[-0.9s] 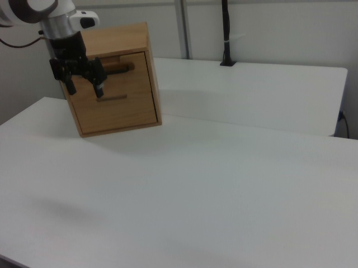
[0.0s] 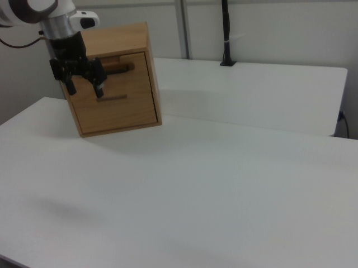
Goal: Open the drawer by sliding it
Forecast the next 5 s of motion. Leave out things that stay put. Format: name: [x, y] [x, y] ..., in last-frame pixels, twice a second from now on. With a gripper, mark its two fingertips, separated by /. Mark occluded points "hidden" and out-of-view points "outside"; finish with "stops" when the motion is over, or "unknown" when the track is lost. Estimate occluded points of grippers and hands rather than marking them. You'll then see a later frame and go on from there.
wooden drawer with black handle: [107, 65] [107, 65] [107, 65] [107, 65] [107, 65] [107, 65] [107, 65] [107, 65] [106, 70] [104, 79] [103, 88]
gripper: [101, 96]/[76, 94] [101, 96]/[76, 94] [105, 99]/[81, 95] [107, 87]/[99, 69] [115, 82]/[114, 73] [115, 82]/[114, 73] [118, 77]/[118, 68] [114, 77]/[114, 72] [114, 80]/[114, 76] [112, 94]/[112, 91] [111, 106]/[110, 104]

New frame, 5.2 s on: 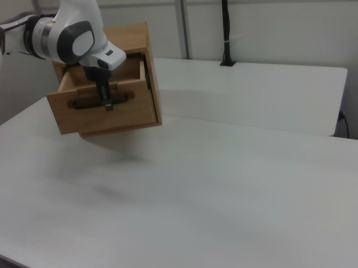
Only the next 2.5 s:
gripper: [111, 109]/[110, 107] [112, 116]/[110, 106] [103, 103]/[99, 86] [95, 101]/[83, 91] [105, 98]/[83, 94] [105, 99]/[82, 95]

